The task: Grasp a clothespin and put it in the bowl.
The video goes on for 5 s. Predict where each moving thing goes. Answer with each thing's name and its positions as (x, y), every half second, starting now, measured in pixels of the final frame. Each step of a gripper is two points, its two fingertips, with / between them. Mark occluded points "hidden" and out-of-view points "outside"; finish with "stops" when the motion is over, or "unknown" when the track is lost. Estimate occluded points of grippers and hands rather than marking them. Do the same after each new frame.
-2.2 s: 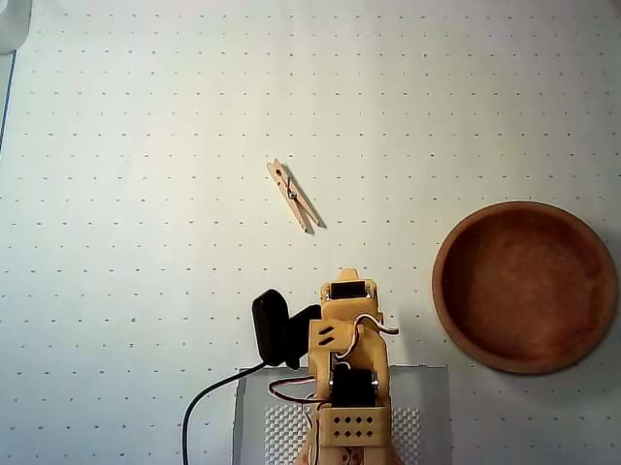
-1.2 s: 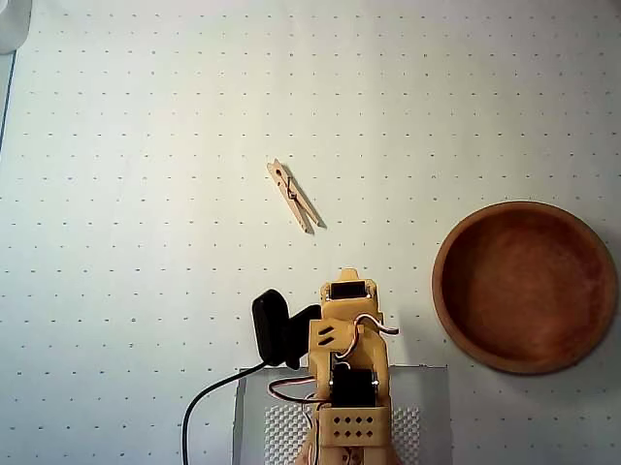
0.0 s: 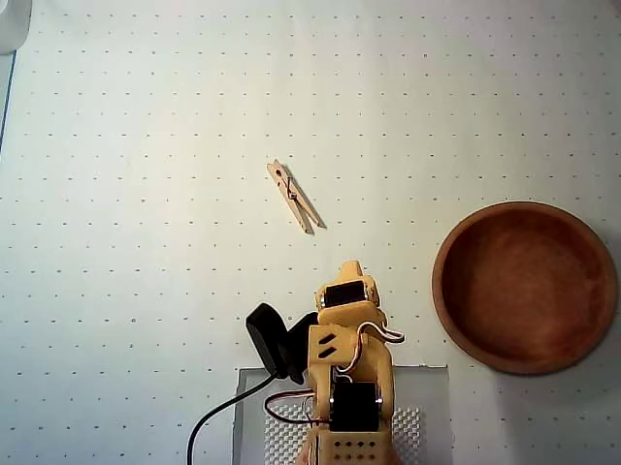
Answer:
gripper: (353, 264)/(353, 264) (358, 205)/(358, 205) (360, 205)/(360, 205) (360, 212)/(360, 212) (333, 225)/(333, 225) (311, 223)/(311, 223) (319, 206)/(319, 206) (327, 202)/(292, 210) (326, 201)/(289, 209) (323, 186)/(287, 194) (308, 189)/(274, 199)

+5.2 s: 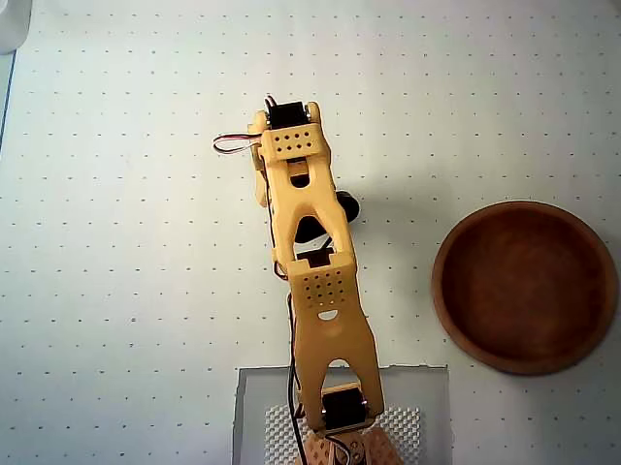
gripper: (304, 189)/(269, 201) (313, 195)/(279, 206) (314, 196)/(293, 202) (315, 195)/(304, 198) (319, 161)/(306, 162) (447, 148)/(434, 143) (517, 248)/(506, 239) (549, 281)/(539, 271) (536, 290)/(526, 280) (499, 292)/(488, 284) (497, 297)/(487, 289)

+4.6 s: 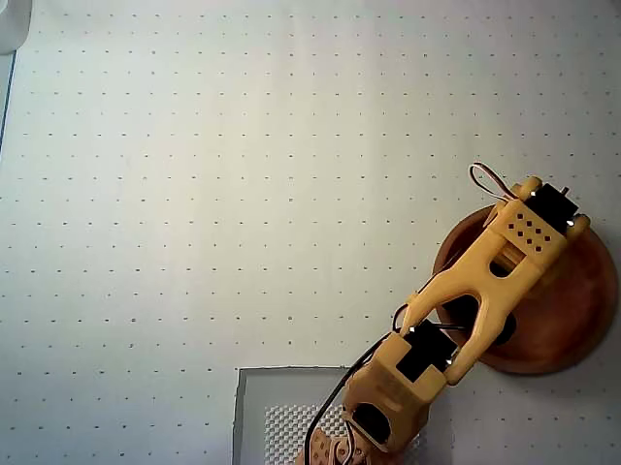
gripper: (500, 294)/(490, 285) (497, 298)/(487, 289) (514, 294)/(505, 286) (519, 300)/(510, 291) (516, 298)/(500, 283) (517, 298)/(495, 278) (540, 250)/(540, 250) (454, 163)/(454, 163) (320, 143)/(320, 143) (339, 137)/(339, 137) (362, 144)/(362, 144)

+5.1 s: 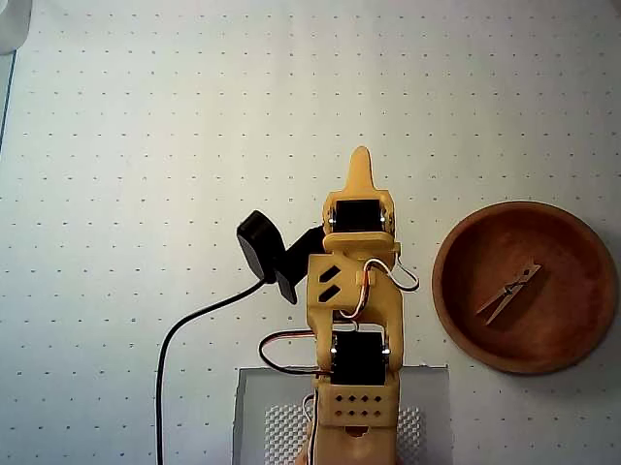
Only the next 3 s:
gripper: (361, 148)/(361, 148) (357, 180)/(357, 180) (356, 199)/(356, 199) (349, 247)/(349, 247) (350, 273)/(350, 273) stops

